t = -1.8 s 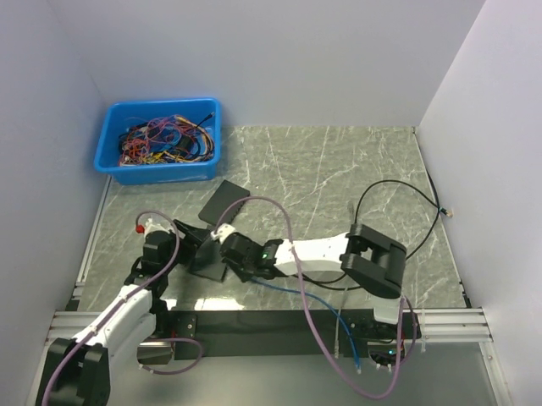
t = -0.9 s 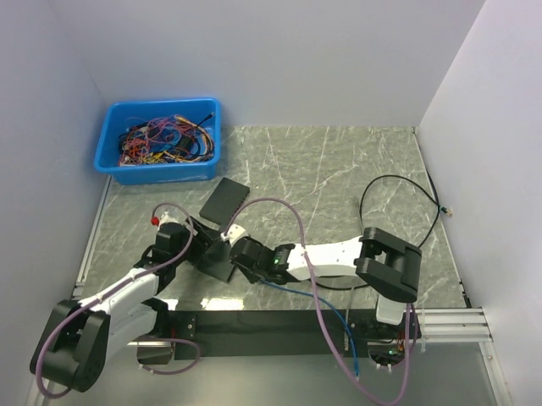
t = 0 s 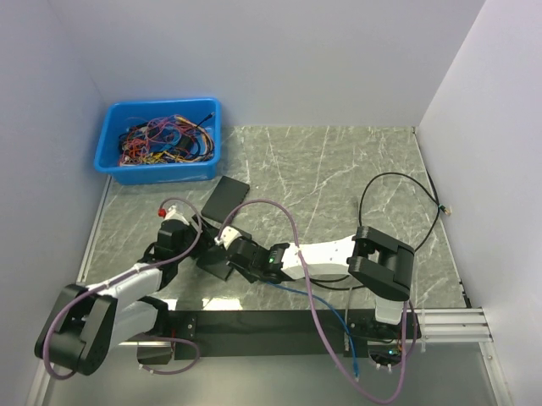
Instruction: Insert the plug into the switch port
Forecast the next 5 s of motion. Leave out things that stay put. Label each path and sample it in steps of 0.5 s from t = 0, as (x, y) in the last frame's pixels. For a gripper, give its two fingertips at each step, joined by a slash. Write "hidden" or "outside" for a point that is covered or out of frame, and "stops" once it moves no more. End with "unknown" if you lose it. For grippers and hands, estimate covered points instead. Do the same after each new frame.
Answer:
black network switch: (224, 253) (225, 251) (229, 248) (237, 241) (242, 240) (247, 241) (253, 245) (248, 250) (233, 254) (228, 257) (228, 257)
blue ethernet cable: (328, 304) (327, 302) (330, 298) (334, 297) (336, 298) (340, 298) (342, 304) (342, 308) (336, 304) stops
black ethernet cable: (398, 266) (398, 266) (398, 266) (398, 266) (398, 266) (399, 267) (404, 271) stops
grey ethernet cable: (355, 274) (355, 274) (355, 274) (358, 274) (362, 274) (364, 274) (369, 275) (369, 275) (361, 274) (357, 273) (357, 273)
robot's left gripper: (210, 243)/(224, 233) (214, 240)/(228, 232) (218, 237)/(234, 232) (228, 230)/(242, 227) (233, 229)/(244, 227) (236, 233)/(248, 232) (250, 230)/(261, 230) (237, 242)/(257, 237) (216, 250)/(241, 242) (209, 255)/(234, 247) (210, 238)/(233, 232)
robot's right gripper: (245, 269)/(246, 268) (247, 267)/(248, 266) (250, 262)/(251, 261) (259, 257)/(259, 256) (264, 254)/(265, 253) (265, 260)/(266, 258) (275, 260)/(276, 259) (271, 264)/(272, 263) (254, 268)/(254, 267) (242, 262)/(252, 247) (247, 264)/(259, 248)

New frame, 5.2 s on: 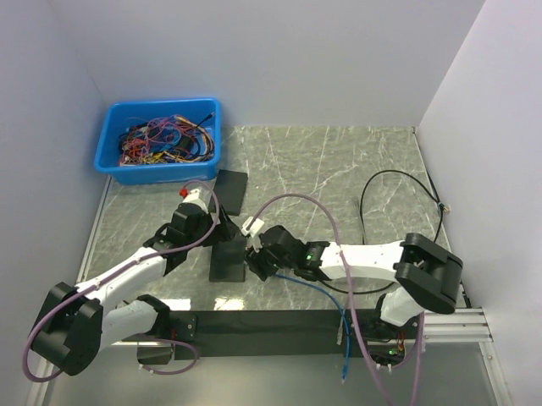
black network switch: (228, 257) (228, 257) (228, 257) (226, 257) (223, 257) (222, 258) (221, 260) (216, 263) (211, 266) stops
blue ethernet cable: (335, 303) (335, 303) (337, 305) (335, 306) (328, 304) (327, 304) (325, 303) (321, 301) (317, 300) stops
black ethernet cable: (363, 228) (363, 228) (363, 228) (363, 228) (360, 232) (358, 235) (358, 236) (357, 240) (354, 244) stops
robot's left gripper: (215, 233)/(237, 228) (217, 238)/(238, 234) (218, 236)/(239, 231) (207, 243)/(229, 233) (220, 236)/(238, 228) (218, 238)/(237, 230) (216, 242)/(234, 234) (209, 244)/(226, 234) (201, 247)/(216, 234) (199, 254)/(218, 240) (202, 229)/(224, 218)
robot's right gripper: (250, 269)/(260, 256) (251, 271)/(256, 263) (252, 266)/(253, 265) (253, 268)/(254, 267) (243, 275)/(244, 273) (244, 275)/(245, 273) (242, 275)/(243, 273) (235, 277)/(236, 275) (228, 280)/(229, 278) (223, 288)/(232, 272) (244, 272)/(258, 256)

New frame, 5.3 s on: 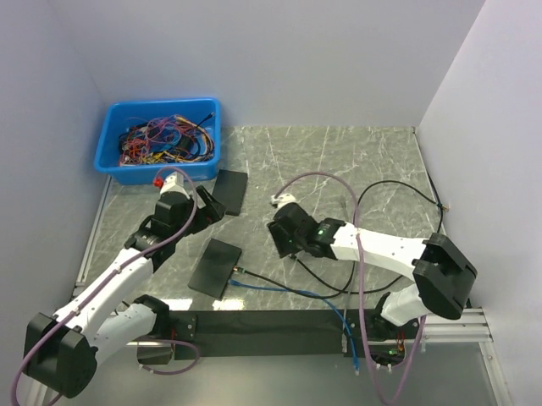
black ethernet cable: (402, 275) (402, 275) (398, 273) (384, 268) (376, 266) (374, 266) (373, 267) (370, 267) stops
robot's left gripper: (202, 218)/(224, 207) (202, 223)/(223, 211) (205, 222)/(225, 212) (232, 205)/(240, 205) (235, 208)/(240, 212) (236, 210)/(240, 213) (238, 213)/(239, 214) (235, 211)/(235, 211) (227, 210)/(227, 210) stops
robot's right gripper: (277, 248)/(291, 241) (289, 261)/(300, 257) (293, 260)/(293, 260) (253, 234)/(253, 234) (246, 231)/(246, 231) (244, 231)/(244, 231) (242, 228)/(242, 228) (242, 225)/(253, 213) (237, 217)/(247, 207) (233, 221)/(240, 214) (228, 222)/(235, 216)

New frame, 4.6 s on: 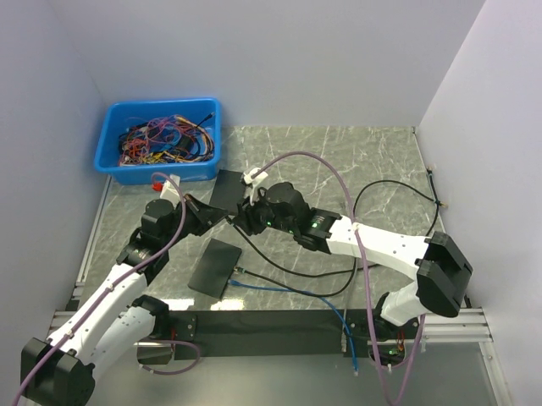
black network switch: (229, 192) (229, 192) (229, 192) (229, 192) (229, 192) (229, 192) (229, 195) (233, 205) (237, 210) (239, 211) (240, 213)
black ethernet cable: (368, 267) (368, 267) (368, 267) (368, 267) (369, 273) (360, 265) (360, 267) (365, 276) (367, 281) (370, 283) (374, 287)
robot's left gripper: (226, 211)/(226, 211) (226, 211)/(226, 211) (226, 211)/(226, 211) (222, 213)/(228, 208) (203, 210)/(217, 200) (209, 188)/(220, 181) (217, 188)/(226, 184) (223, 199)/(232, 196) (225, 202)/(233, 198) (226, 203)/(234, 199) (224, 210)/(232, 206)
robot's right gripper: (232, 220)/(240, 214) (228, 223)/(234, 217) (229, 222)/(232, 219) (230, 221)/(230, 221) (258, 201)/(258, 201) (251, 202)/(251, 202) (248, 208)/(248, 208) (249, 228)/(249, 228) (254, 229)/(254, 229) (260, 229)/(260, 229) (265, 233)/(265, 233)

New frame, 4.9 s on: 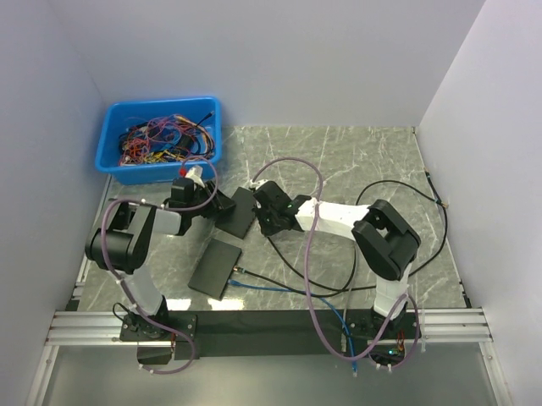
robot's left gripper: (226, 207)/(234, 202) (215, 214)/(223, 209) (215, 214)/(224, 210) (218, 214)/(226, 211) (222, 212)/(230, 209) (223, 211)/(231, 208) (228, 209)/(236, 207) (233, 211)/(241, 210) (226, 212)/(236, 210) (203, 189)/(226, 186) (195, 192)/(218, 185)
robot's right gripper: (264, 231)/(264, 231) (262, 233)/(262, 233) (260, 231)/(260, 231) (259, 232)/(259, 232) (258, 232)/(258, 232) (257, 231)/(257, 231) (258, 232)/(258, 232) (262, 236)/(262, 236) (261, 237)/(261, 237) (262, 234)/(262, 234) (277, 220)/(277, 220)

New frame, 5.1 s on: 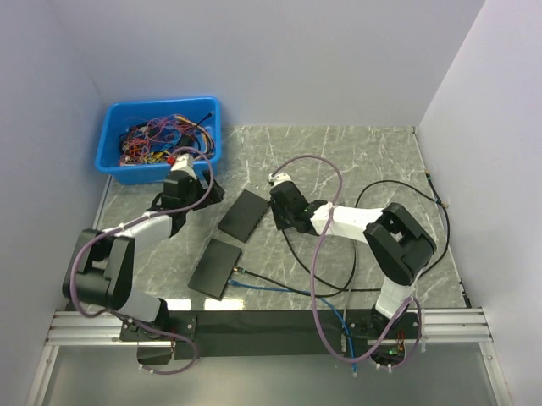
black network switch: (244, 216) (244, 216) (243, 216) (241, 217) (238, 221) (237, 222) (237, 222) (239, 220) (242, 217) (245, 214) (255, 214)
robot's left gripper: (201, 196)/(223, 190) (216, 199)/(235, 195) (224, 202)/(241, 198) (236, 203)/(253, 200) (230, 210)/(246, 207) (231, 208)/(246, 205) (231, 207)/(247, 204) (231, 207)/(247, 204) (232, 206)/(247, 203) (233, 206)/(248, 203) (248, 202)/(262, 201)
robot's right gripper: (278, 220)/(278, 220) (269, 231)/(269, 231) (262, 234)/(262, 234) (258, 238)/(258, 238) (261, 236)/(261, 236) (260, 237)/(260, 237) (257, 240)/(257, 240) (261, 235)/(261, 235) (264, 233)/(264, 233) (267, 224)/(267, 224) (271, 227)/(271, 227)

